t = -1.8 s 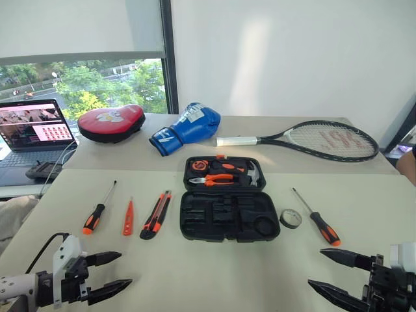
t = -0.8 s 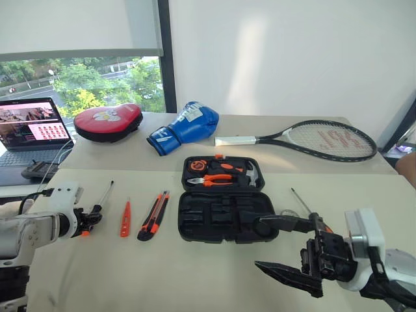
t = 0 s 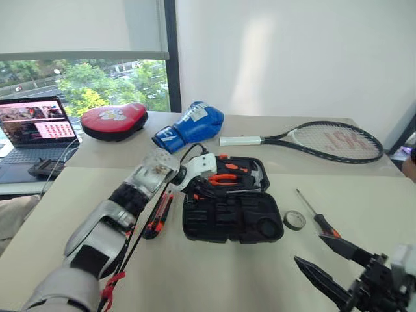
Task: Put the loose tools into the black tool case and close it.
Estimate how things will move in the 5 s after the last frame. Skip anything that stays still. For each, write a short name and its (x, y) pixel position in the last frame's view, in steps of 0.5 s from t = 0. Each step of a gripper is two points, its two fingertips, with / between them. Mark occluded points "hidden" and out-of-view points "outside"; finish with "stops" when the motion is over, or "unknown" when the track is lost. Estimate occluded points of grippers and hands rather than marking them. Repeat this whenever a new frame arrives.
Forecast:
black and orange screwdriver: (222, 194) (217, 198) (215, 197) (215, 195) (216, 196) (215, 196) (214, 196) (214, 196) (213, 196) (212, 196) (209, 196)
black and orange screwdriver: (322, 222) (320, 220) (324, 222) (327, 223) (326, 223) (324, 223) (324, 222) (324, 217) (267, 211) (233, 207) (238, 204)
black tool case: (231, 201) (229, 200) (231, 199) (231, 198) (231, 199) (229, 199) (229, 199) (228, 199) (228, 199) (226, 198) (223, 198)
left gripper: (214, 191)/(216, 198) (211, 195)/(213, 201) (209, 194)/(210, 200) (215, 179)/(214, 185) (219, 190)/(217, 194) (223, 181)/(222, 186) (222, 193)/(223, 216) (216, 197)/(224, 228) (179, 196)/(189, 223) (155, 202)/(164, 227) (154, 203)/(164, 230)
right gripper: (319, 235)/(294, 257) (335, 232)/(317, 264) (341, 221)/(330, 255) (339, 221)/(327, 255) (321, 219)/(303, 247) (321, 201)/(297, 219) (324, 208)/(305, 216) (330, 216)/(317, 220) (277, 210)/(269, 216) (242, 204)/(237, 211) (246, 200)/(242, 208)

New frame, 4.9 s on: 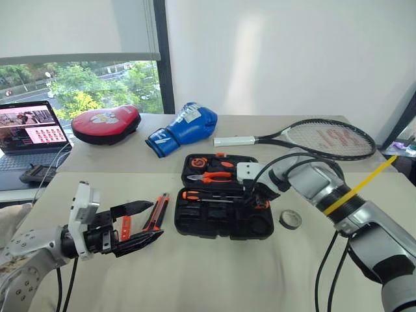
black and orange screwdriver: (238, 203) (236, 205) (234, 206) (233, 206) (231, 208) (232, 209) (238, 210) stops
orange voltage tester pen: (126, 221) (124, 222) (124, 223) (122, 224) (120, 224) (122, 224) (157, 187) (201, 205) (206, 210) stops
left gripper: (154, 203)/(164, 230) (154, 201)/(165, 228) (153, 201)/(165, 227) (148, 203)/(161, 227) (115, 199)/(138, 208) (118, 224)/(128, 222) (151, 189)/(156, 193) (192, 201)/(193, 208) (198, 205)/(198, 212) (201, 206)/(202, 213) (206, 207)/(207, 213)
right gripper: (246, 200)/(242, 208) (241, 201)/(237, 208) (237, 203)/(234, 208) (232, 205)/(230, 210) (221, 197)/(216, 204) (235, 193)/(229, 222) (249, 201)/(243, 239) (266, 211)/(253, 249) (270, 213)/(255, 250) (272, 214)/(257, 250) (274, 214)/(259, 250)

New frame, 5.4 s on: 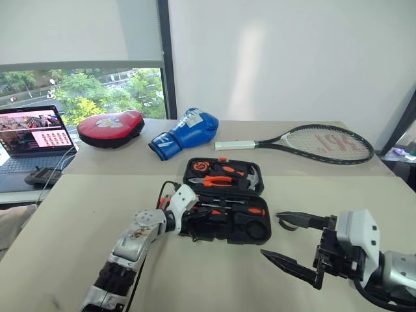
orange and black utility knife: (153, 222) (156, 220) (165, 213) (194, 195) (210, 224) (209, 226) (208, 227) stops
roll of black tape: (289, 221) (292, 222) (295, 224) (298, 225) (296, 224) stops
left gripper: (209, 208)/(211, 213) (181, 215)/(190, 217) (159, 216)/(173, 217) (183, 195)/(189, 206) (196, 220)/(194, 230) (203, 219)/(201, 227) (209, 218)/(208, 224) (213, 218)/(213, 222) (208, 212)/(209, 217) (194, 177)/(199, 188) (185, 206)/(191, 237)
right gripper: (276, 214)/(260, 250) (271, 211)/(257, 246) (266, 207)/(254, 242) (269, 210)/(256, 245) (276, 215)/(259, 249) (277, 215)/(260, 248) (277, 215)/(260, 248) (278, 214)/(261, 246) (282, 208)/(263, 237) (285, 202)/(265, 226) (300, 216)/(283, 235)

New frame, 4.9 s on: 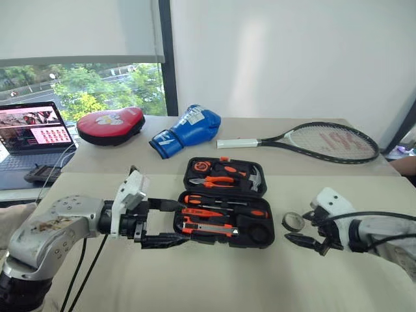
orange and black utility knife: (207, 229) (207, 228) (204, 229) (205, 228) (207, 229) (206, 228) (209, 229) (211, 229) stops
roll of black tape: (293, 222) (293, 221) (284, 218) (260, 231) (261, 231) (258, 233) (261, 235) stops
left gripper: (186, 206)/(191, 239) (178, 204)/(187, 232) (156, 205)/(164, 230) (158, 206)/(163, 233) (159, 211)/(164, 238) (176, 202)/(180, 207) (188, 212)/(190, 215) (197, 216)/(198, 220) (194, 221)/(196, 226) (200, 190)/(201, 194) (200, 173)/(202, 176)
right gripper: (302, 216)/(284, 235) (292, 216)/(280, 232) (285, 214)/(277, 224) (261, 227)/(254, 239) (260, 226)/(252, 240) (250, 220)/(243, 235) (260, 218)/(254, 231) (262, 218)/(255, 231) (256, 219)/(248, 231) (268, 189)/(261, 195) (269, 174)/(265, 178)

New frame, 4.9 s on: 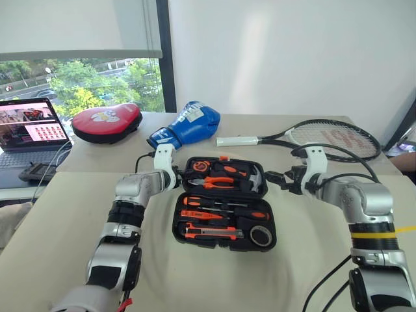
black tool case: (225, 205) (225, 204) (224, 203) (223, 209) (222, 214) (221, 205) (221, 198) stops
left gripper: (202, 172)/(204, 176) (192, 174)/(193, 178) (181, 175)/(181, 179) (176, 180)/(177, 184) (179, 178)/(181, 182) (192, 179)/(194, 187) (210, 186)/(214, 206) (210, 195)/(210, 220) (212, 198)/(210, 225) stops
right gripper: (269, 172)/(265, 176) (270, 179)/(266, 183) (270, 186)/(268, 190) (270, 205)/(265, 210) (262, 232)/(257, 236) (258, 221)/(249, 228) (255, 207)/(236, 222) (248, 206)/(234, 220) (244, 206)/(233, 218) (242, 208)/(229, 220) (246, 213)/(239, 218)

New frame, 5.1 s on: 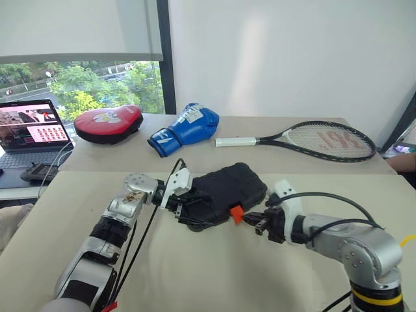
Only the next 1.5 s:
left gripper: (213, 197)/(212, 224) (202, 195)/(205, 220) (187, 193)/(195, 215) (165, 205)/(176, 226)
right gripper: (248, 214)/(242, 218) (253, 216)/(244, 222) (265, 217)/(254, 227) (291, 226)/(272, 240)

